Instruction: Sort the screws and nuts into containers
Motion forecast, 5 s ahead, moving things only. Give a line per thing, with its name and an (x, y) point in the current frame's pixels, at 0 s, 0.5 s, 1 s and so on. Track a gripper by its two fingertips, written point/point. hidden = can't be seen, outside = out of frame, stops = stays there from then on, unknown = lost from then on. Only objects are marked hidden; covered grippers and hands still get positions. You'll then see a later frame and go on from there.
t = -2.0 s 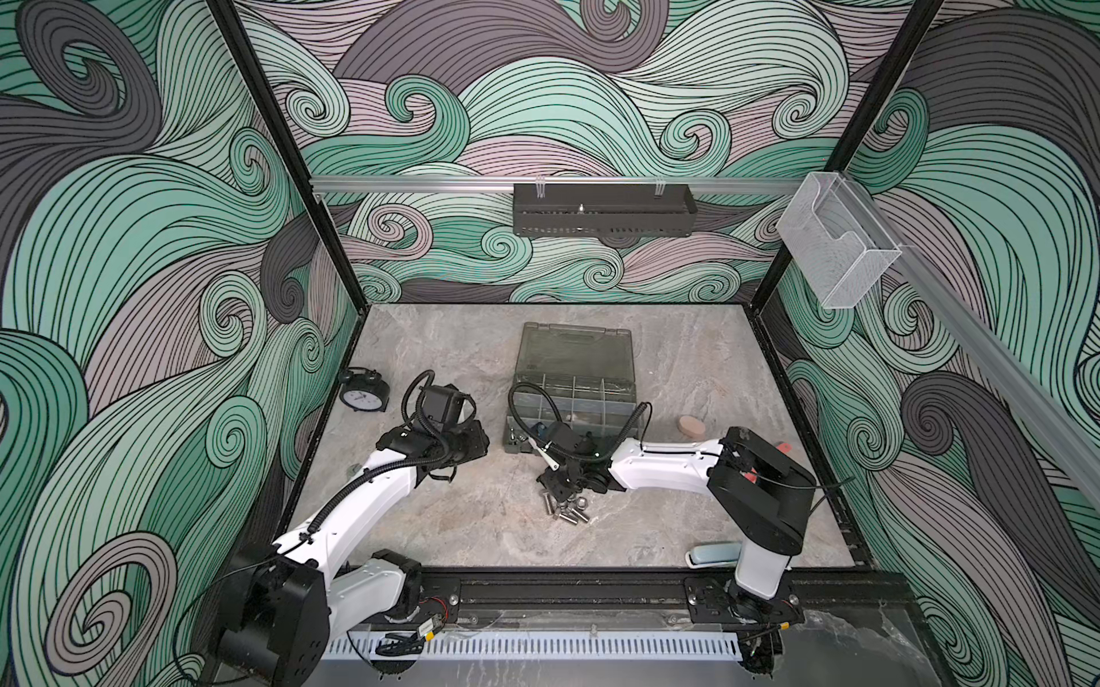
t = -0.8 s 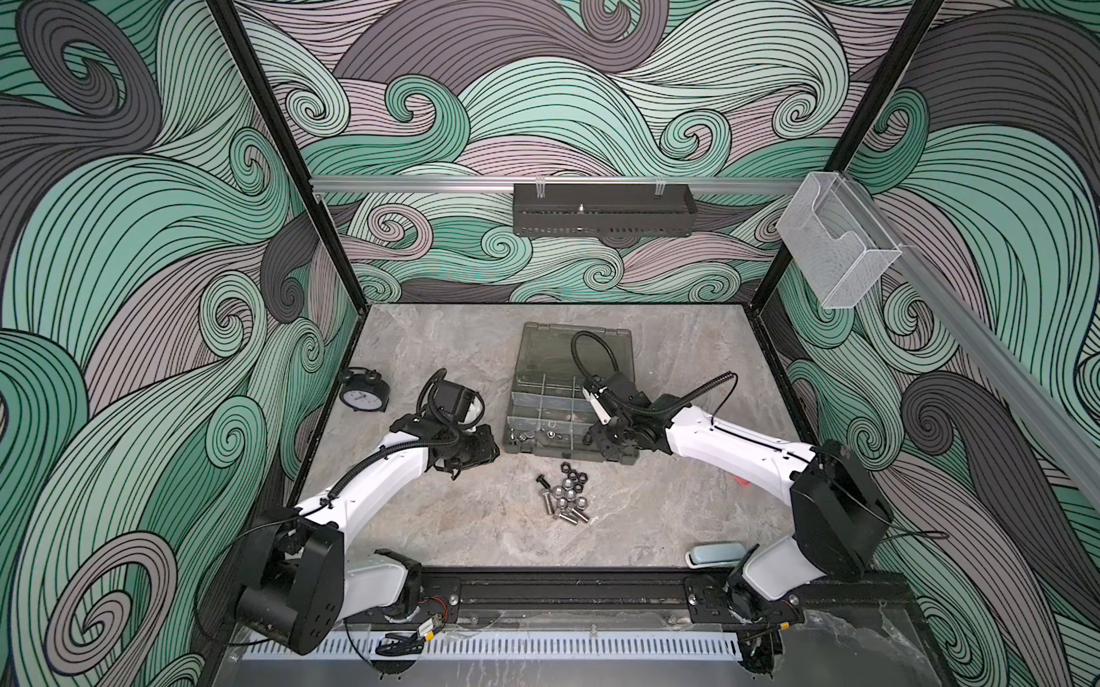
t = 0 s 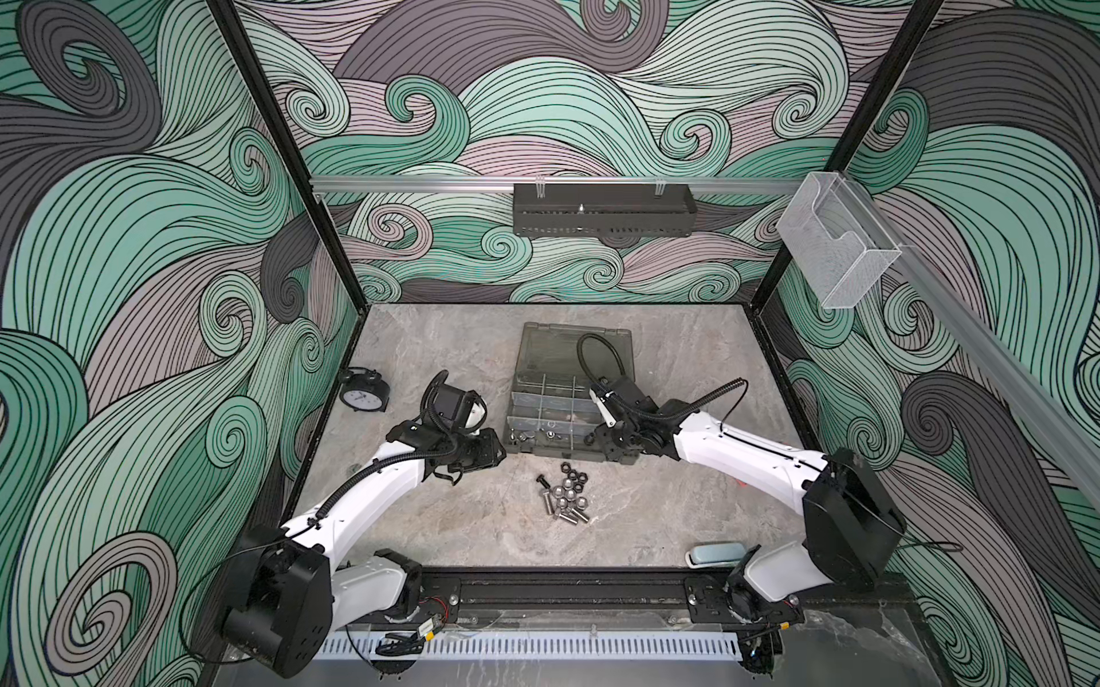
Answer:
black bolt: (543, 481) (543, 481) (543, 481) hidden hidden hidden hidden (545, 462) hidden (593, 445) (593, 445)
robot's left gripper: (493, 458)/(506, 455) (512, 475)/(526, 473) (531, 475)/(546, 473) (541, 487)/(557, 486) (538, 484)/(553, 483) (544, 478)/(553, 478) (545, 478)/(552, 478) (566, 447)/(572, 447) (588, 434)/(594, 435) (580, 435)/(596, 436) (548, 433)/(566, 434)
robot's right gripper: (601, 439)/(613, 433) (604, 434)/(617, 428) (611, 438)/(625, 431) (622, 444)/(638, 436) (626, 448)/(642, 441) (627, 448)/(643, 441) (627, 446)/(644, 440) (631, 443)/(647, 436) (638, 444)/(655, 437) (640, 448)/(657, 441) (645, 455)/(661, 449)

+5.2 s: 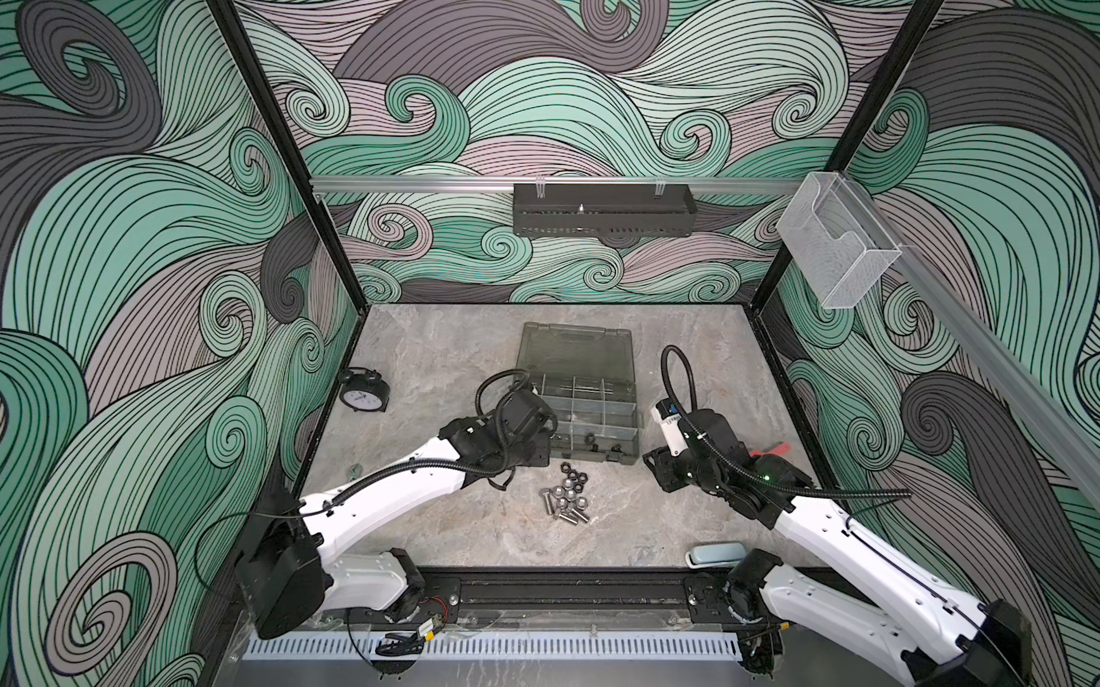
robot's left gripper: (530, 443)/(548, 443) (499, 449)/(518, 447) (483, 446)/(503, 443) (477, 455)/(496, 450) (480, 458)/(500, 454) stops
robot's right gripper: (644, 459)/(660, 453) (636, 473)/(651, 466) (604, 478)/(618, 469) (584, 480)/(597, 470) (575, 478)/(588, 469) (578, 477)/(589, 470) (584, 479)/(595, 473) (587, 478)/(595, 474) (614, 419)/(623, 415) stops

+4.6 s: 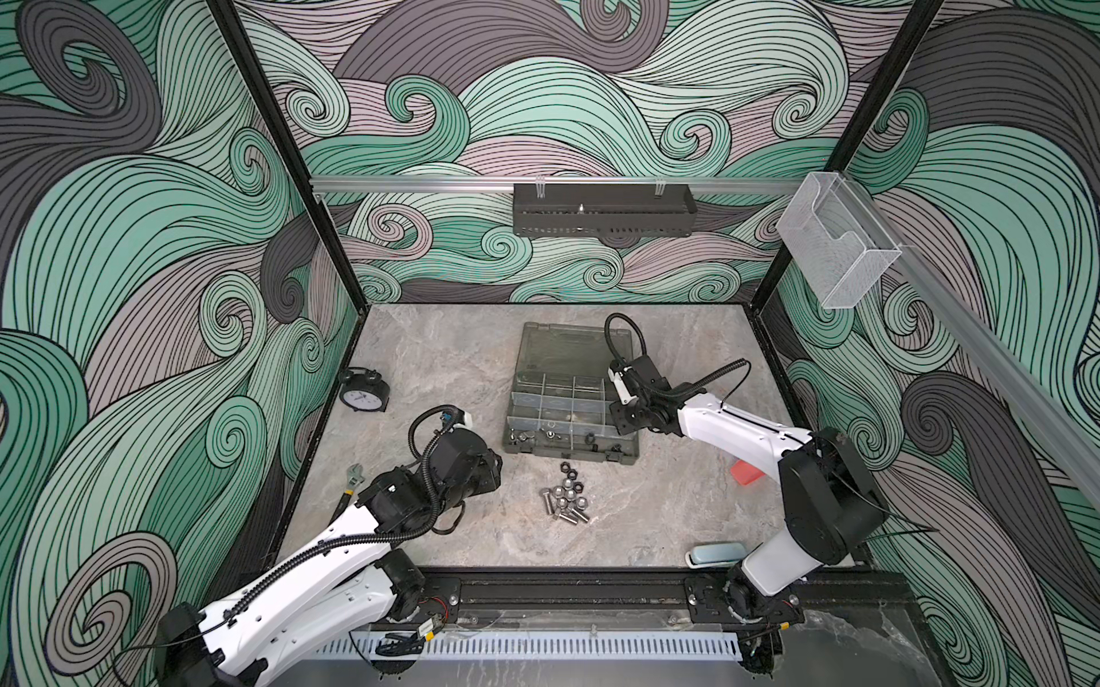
robot's left gripper: (482, 465)/(500, 460) (482, 465)/(501, 460) (486, 470)/(505, 466) (509, 466)/(527, 465) (542, 468)/(560, 471) (564, 478)/(582, 483) (568, 478)/(584, 482) (568, 474)/(584, 478) (563, 476)/(579, 480) (571, 475)/(582, 478) (578, 473)/(586, 476)
robot's right gripper: (614, 417)/(628, 412) (614, 413)/(629, 407) (624, 420)/(638, 415) (638, 443)/(654, 439) (645, 458)/(661, 455) stops

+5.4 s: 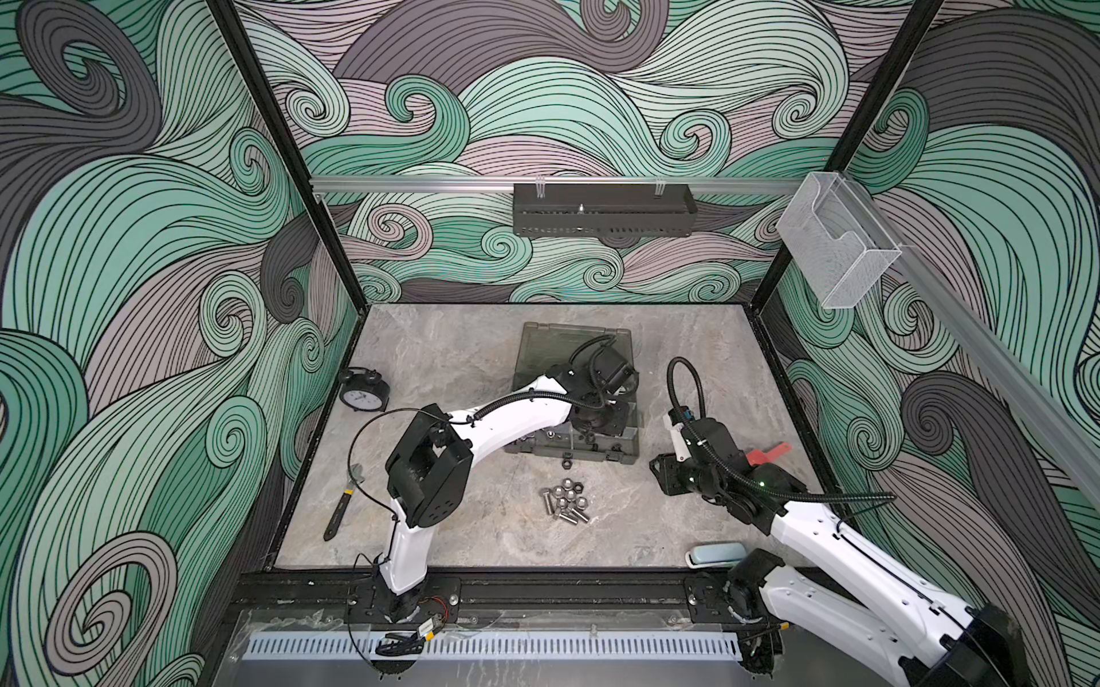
robot's left gripper: (610, 425)/(617, 426) (616, 416)/(623, 418) (613, 415)/(628, 418) (578, 413)/(593, 416) (516, 436)/(533, 437) (481, 460)/(498, 458) (483, 463)/(500, 461) stops
robot's right gripper: (650, 466)/(666, 463) (651, 466)/(667, 464) (650, 466)/(667, 464) (648, 471)/(664, 468) (617, 481)/(632, 475) (582, 484)/(596, 476) (573, 479)/(587, 470) (574, 479)/(588, 471) (570, 482)/(584, 474) (574, 489)/(587, 482) (579, 490)/(586, 485)

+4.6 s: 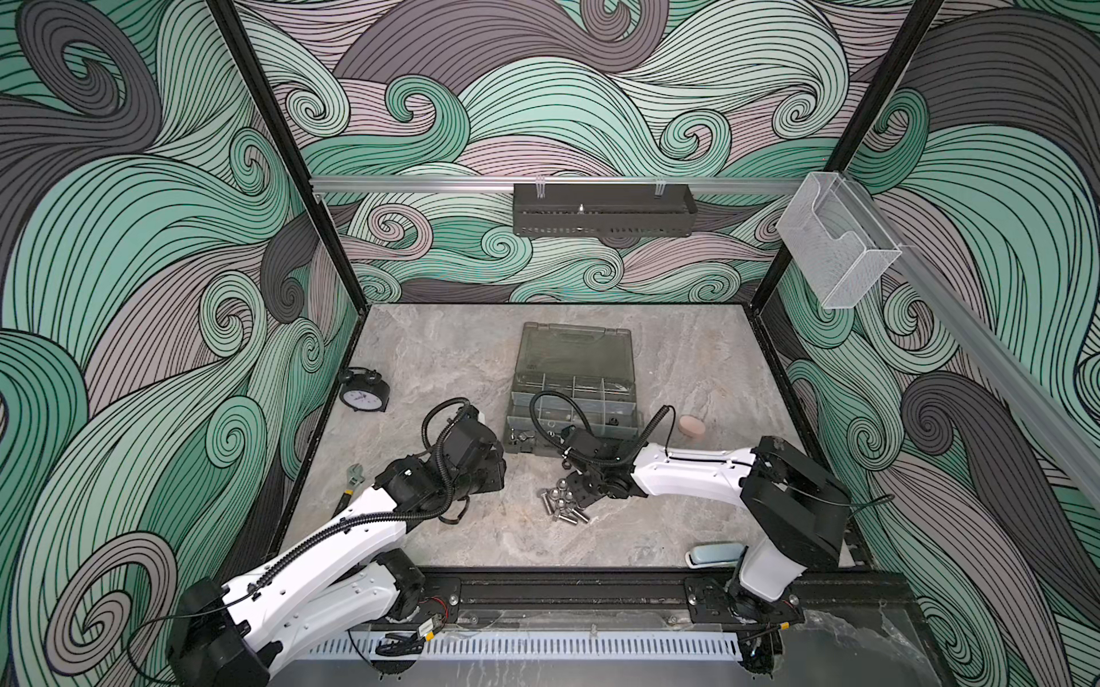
robot's left gripper: (488, 467)/(505, 465) (489, 468)/(506, 465) (489, 468)/(506, 466) (492, 472)/(509, 469) (493, 472)/(509, 470) (497, 474)/(514, 472) (520, 469)/(538, 470) (549, 469)/(568, 473) (563, 462)/(581, 466) stops
robot's right gripper: (576, 489)/(587, 482) (580, 488)/(588, 484) (603, 413)/(611, 410) (615, 407)/(628, 402) (613, 404)/(628, 399) (628, 408)/(645, 404) (638, 426)/(657, 422) (642, 433)/(661, 429) (646, 437)/(665, 434) stops

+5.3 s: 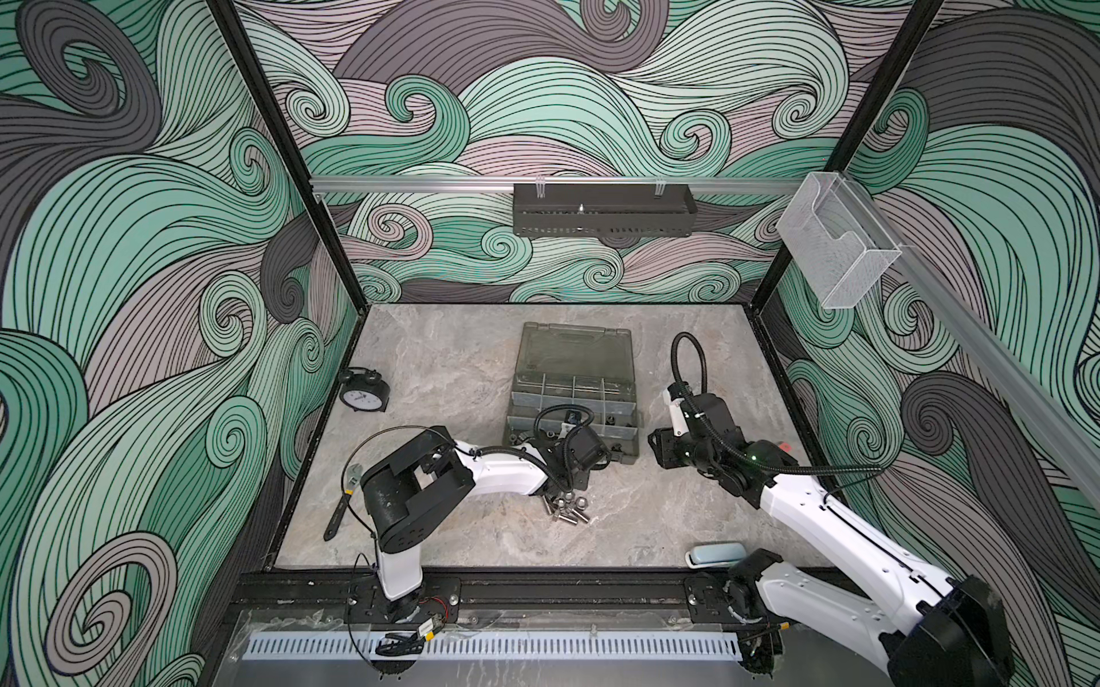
robot's left gripper: (565, 463)/(574, 465) (569, 473)/(577, 476) (612, 433)/(621, 437) (618, 414)/(626, 417) (615, 413)/(629, 417) (599, 408)/(614, 412) (547, 426)/(563, 430) (493, 468)/(510, 469) (487, 480)/(504, 481) (488, 478)/(506, 478) (495, 477)/(512, 477)
robot's right gripper: (649, 439)/(668, 436) (651, 441)/(670, 438) (660, 436)/(680, 435) (665, 445)/(685, 444) (664, 447)/(683, 446) (663, 452)/(681, 451) (638, 472)/(655, 468) (623, 505)/(640, 497) (610, 525)/(626, 515) (579, 526)/(595, 514) (582, 520)/(597, 510)

